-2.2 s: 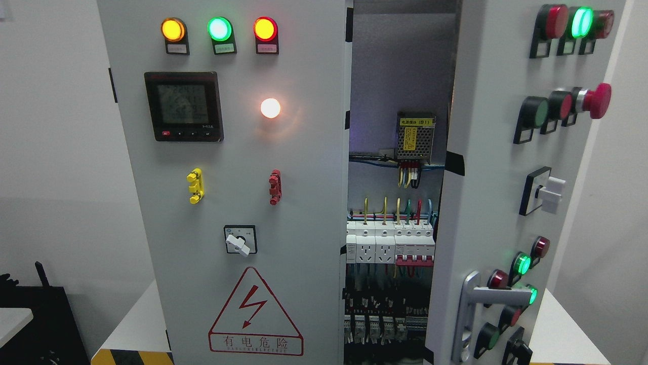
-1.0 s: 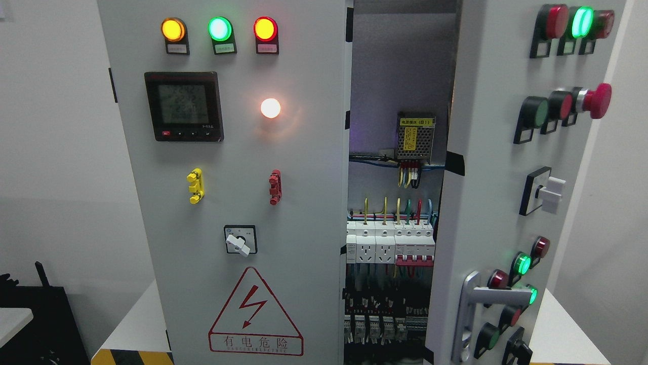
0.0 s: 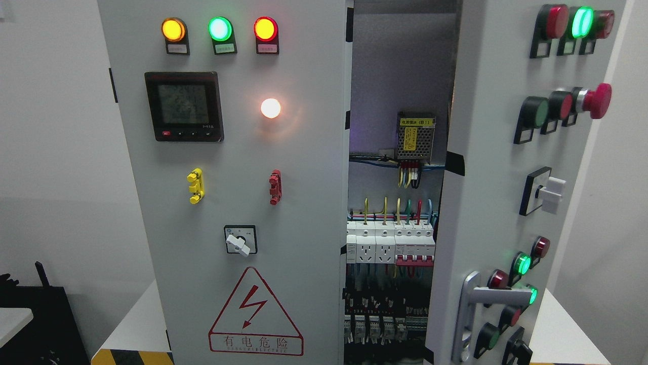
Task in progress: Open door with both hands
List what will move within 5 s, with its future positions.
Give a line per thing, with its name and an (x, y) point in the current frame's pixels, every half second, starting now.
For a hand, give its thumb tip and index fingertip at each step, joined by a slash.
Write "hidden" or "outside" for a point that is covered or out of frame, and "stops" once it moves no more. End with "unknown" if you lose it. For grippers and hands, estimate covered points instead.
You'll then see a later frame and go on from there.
left robot hand: outside outside outside outside outside outside outside outside outside (87, 352)/(140, 334) (104, 317)/(163, 297)

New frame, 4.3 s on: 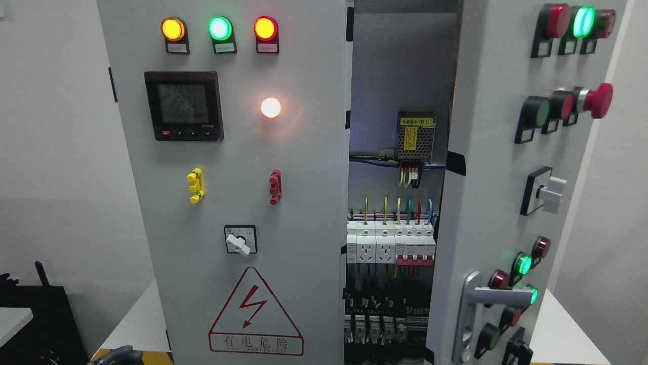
left robot hand: (81, 364)/(132, 348) (98, 331)/(154, 311) (114, 296)/(177, 274) (139, 267)/(203, 253) (165, 248)/(231, 242) (186, 217)/(255, 217) (220, 182)/(290, 190) (276, 166)/(343, 181) (337, 164)/(400, 184) (384, 164)/(444, 188) (415, 157)/(473, 185)

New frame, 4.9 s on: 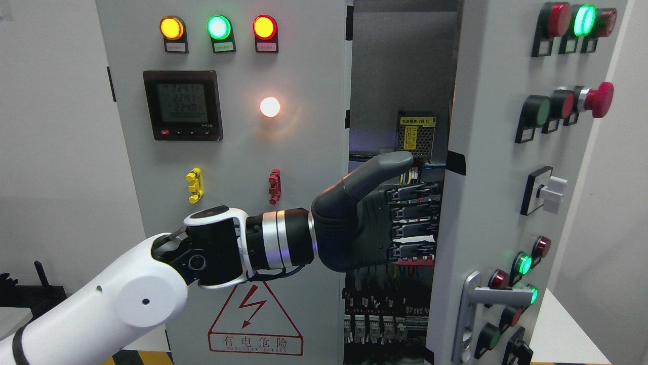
grey cabinet door with handle and push buttons: (524, 180) (532, 180) (539, 180) (560, 182) (586, 192) (600, 204) (604, 210) (605, 212) stops
left robot hand: (411, 158)/(469, 186) (433, 153)/(490, 182) (455, 147)/(511, 178) (489, 150)/(548, 182) (540, 154)/(605, 190) (604, 161)/(641, 198) (642, 174)/(647, 208) (647, 178)/(647, 214) (647, 183)/(647, 220) (647, 200)/(647, 236) (647, 212)/(647, 246)

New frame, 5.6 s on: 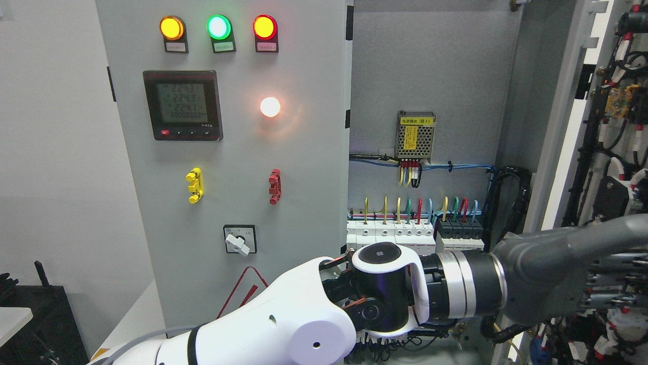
left robot hand: (647, 222)/(647, 254) (643, 211)/(647, 243) (606, 198)/(633, 216) (530, 226)/(559, 238) (453, 253)/(485, 261) outside outside outside outside outside outside

